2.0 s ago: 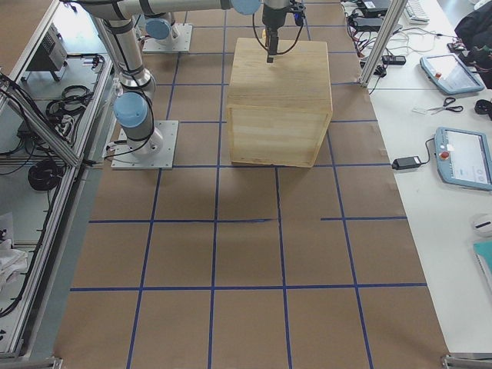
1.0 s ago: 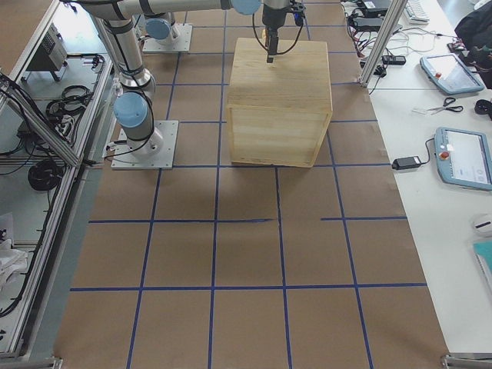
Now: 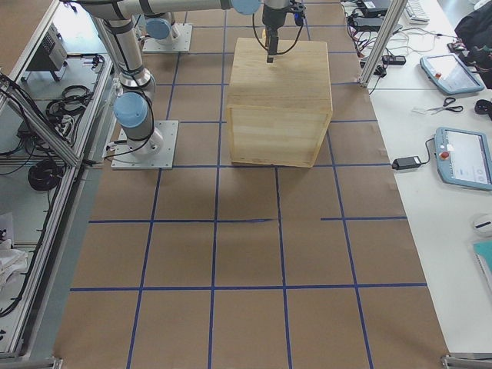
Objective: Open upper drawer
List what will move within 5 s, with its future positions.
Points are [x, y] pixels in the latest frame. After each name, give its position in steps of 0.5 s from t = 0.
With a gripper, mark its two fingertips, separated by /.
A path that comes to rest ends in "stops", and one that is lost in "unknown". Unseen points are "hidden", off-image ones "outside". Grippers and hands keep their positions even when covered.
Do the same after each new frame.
robot's left gripper: outside outside outside/[275, 0] [277, 6]/[282, 12] [278, 20]/[284, 25] [278, 30]/[283, 35] [277, 38]/[281, 43] [278, 43]/[281, 48] [277, 46]/[280, 50] stops

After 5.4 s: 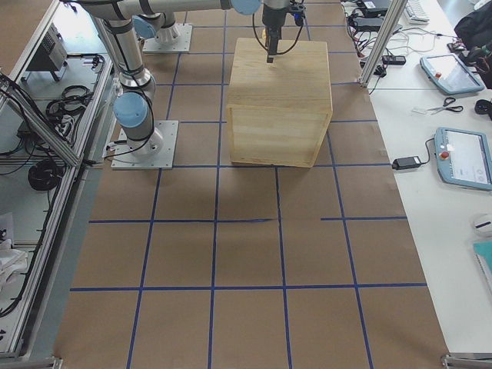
robot's left gripper: [277, 50]/[279, 54] [276, 51]/[279, 56] [277, 52]/[279, 56] [277, 51]/[280, 56] [278, 50]/[280, 55] [279, 48]/[281, 54] [280, 45]/[282, 52] [281, 45]/[283, 51] stops

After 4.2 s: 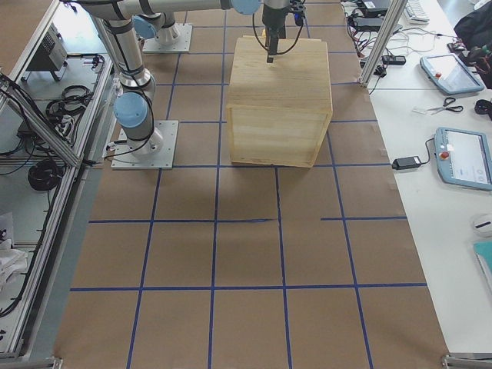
wooden upper drawer: [279, 72] [279, 70] [280, 68] [280, 66] [280, 63] [280, 60] [281, 58] [281, 56] [281, 54] stops
robot's left gripper: [282, 44]/[284, 50] [283, 43]/[285, 50] [284, 40]/[287, 47] [285, 38]/[288, 45] [286, 36]/[288, 43] [288, 33]/[290, 40] [289, 31]/[291, 38] [290, 29]/[292, 36] [290, 27]/[293, 35] [291, 25]/[293, 33] [287, 21]/[290, 29]

